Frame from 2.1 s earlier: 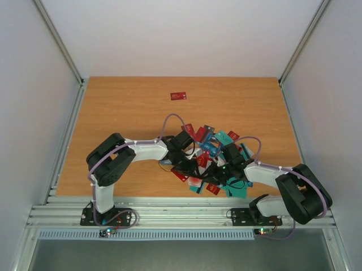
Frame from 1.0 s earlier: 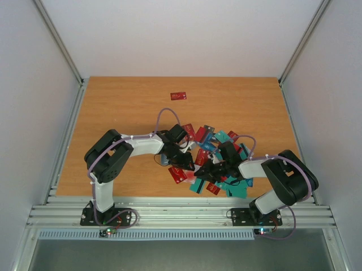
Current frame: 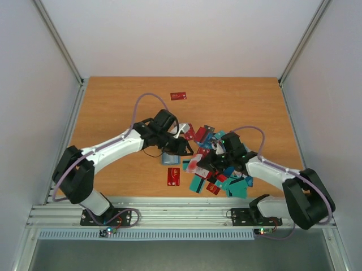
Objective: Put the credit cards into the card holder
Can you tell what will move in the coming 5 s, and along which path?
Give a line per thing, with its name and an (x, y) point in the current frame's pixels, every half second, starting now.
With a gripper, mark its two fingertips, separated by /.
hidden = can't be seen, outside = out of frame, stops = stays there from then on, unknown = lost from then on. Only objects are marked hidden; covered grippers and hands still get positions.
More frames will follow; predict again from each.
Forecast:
white card with red circles: (195, 164) (199, 136) (201, 120) (203, 104) (204, 93) (204, 93) (204, 92) (204, 91) (205, 88) (203, 89) (202, 95)
robot's left gripper: (187, 153)/(193, 153) (176, 139)/(183, 139) (178, 115)/(182, 113) (184, 107)/(186, 104) (189, 104)/(190, 101) (190, 99)/(190, 97) (190, 99)/(190, 97) (190, 99)/(190, 97) (192, 98)/(192, 96) (196, 95)/(195, 93) (197, 97)/(197, 97)
robot's right gripper: (198, 164)/(198, 164) (203, 138)/(203, 138) (206, 111)/(206, 111) (208, 101)/(208, 101) (208, 98)/(208, 98) (208, 97)/(208, 97) (209, 97)/(209, 97) (209, 95)/(209, 95) (209, 93)/(209, 93) (206, 94)/(206, 94) (206, 101)/(208, 110)

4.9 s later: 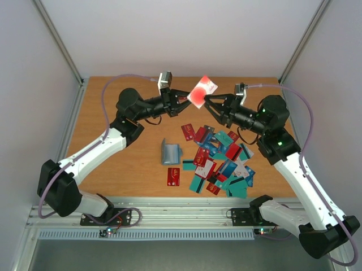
white card with red circles: (202, 92) (199, 124) (195, 108) (193, 88) (193, 86) (194, 89) (196, 95) (196, 112) (199, 133) (201, 140) (193, 145)
robot's left gripper: (196, 95)/(196, 95) (195, 125)/(195, 125) (190, 111)/(190, 111) (187, 90)/(187, 90) (186, 89)/(186, 89) (186, 92)/(187, 90) (174, 108)/(178, 102) (172, 118)/(176, 116) (174, 146)/(178, 147) (171, 146)/(176, 147) (160, 149)/(165, 150)
robot's right gripper: (206, 97)/(206, 103) (222, 142)/(238, 156) (206, 123)/(216, 134) (202, 97)/(206, 110) (197, 86)/(197, 94) (194, 86)/(194, 86) (199, 94)/(199, 95) (198, 108)/(198, 108) (200, 133)/(200, 134) (202, 138)/(202, 138) (192, 143)/(192, 143)

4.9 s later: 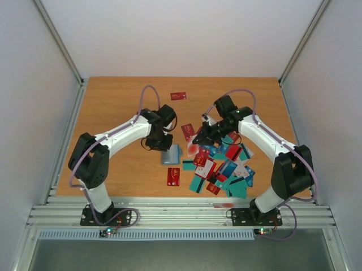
white card with red circles: (193, 146) (184, 142) (184, 143) (183, 144) (180, 147) (177, 150) (180, 157) (179, 159) (174, 158) (170, 155) (167, 150)
robot's left gripper: (161, 149)/(166, 150) (152, 149)/(156, 149) (158, 144)/(167, 146) (158, 150)/(162, 151) (156, 152)/(157, 152) (158, 153)/(158, 153) (158, 154)/(158, 154) (155, 157)/(156, 157) (161, 160)/(161, 160) (159, 161)/(162, 160) (159, 153)/(164, 152)
robot's right gripper: (193, 143)/(194, 143) (184, 140)/(185, 140) (184, 141)/(184, 141) (185, 143)/(185, 144) (179, 145)/(180, 145) (177, 149)/(177, 149) (180, 155)/(180, 156) (179, 157)/(180, 157) (174, 155)/(174, 156) (170, 153)/(170, 153) (166, 147)/(166, 147)

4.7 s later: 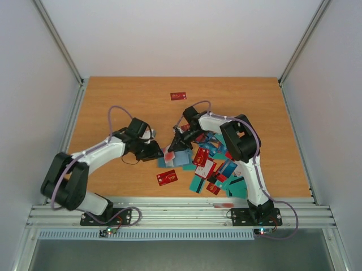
white card with red circles: (169, 154) (167, 148) hidden hidden (179, 139) (178, 150) (174, 151) (172, 149) (172, 148) (173, 147) (171, 151)
robot's left gripper: (158, 157)/(163, 155) (165, 155)/(169, 153) (177, 152)/(181, 152) (176, 155)/(179, 155) (172, 157)/(174, 156) (167, 157)/(170, 157) (167, 153)/(171, 152) (168, 152)/(171, 150) (170, 149)/(170, 148) (171, 147)/(171, 147) (169, 149)/(169, 149)
robot's right gripper: (169, 152)/(169, 152) (165, 145)/(165, 146) (164, 146)/(164, 146) (166, 144)/(166, 144) (179, 133)/(179, 133) (179, 149)/(179, 149) (174, 148)/(174, 148) (172, 146)/(172, 146) (172, 144)/(172, 145) (171, 144)/(174, 148) (175, 148)/(179, 152)

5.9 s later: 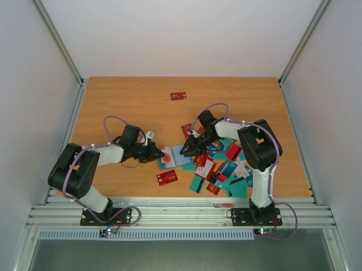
white card with red circles: (167, 157) (168, 158) (169, 157) (169, 158) (169, 157) (170, 157) (172, 157) (173, 156) (174, 156) stops
robot's left gripper: (164, 155)/(164, 155) (166, 157)/(166, 157) (167, 156)/(167, 156) (167, 157)/(167, 157) (167, 156)/(167, 156) (169, 156)/(169, 155) (169, 156)/(169, 156) (170, 156)/(170, 156) (172, 157)/(172, 157) (173, 156)/(173, 156) (174, 154)/(174, 154)
robot's right gripper: (181, 154)/(184, 156) (181, 155)/(185, 157) (181, 155)/(185, 157) (181, 154)/(185, 156) (182, 150)/(187, 153) (187, 151)/(192, 153) (189, 146)/(194, 148) (191, 152)/(195, 153) stops

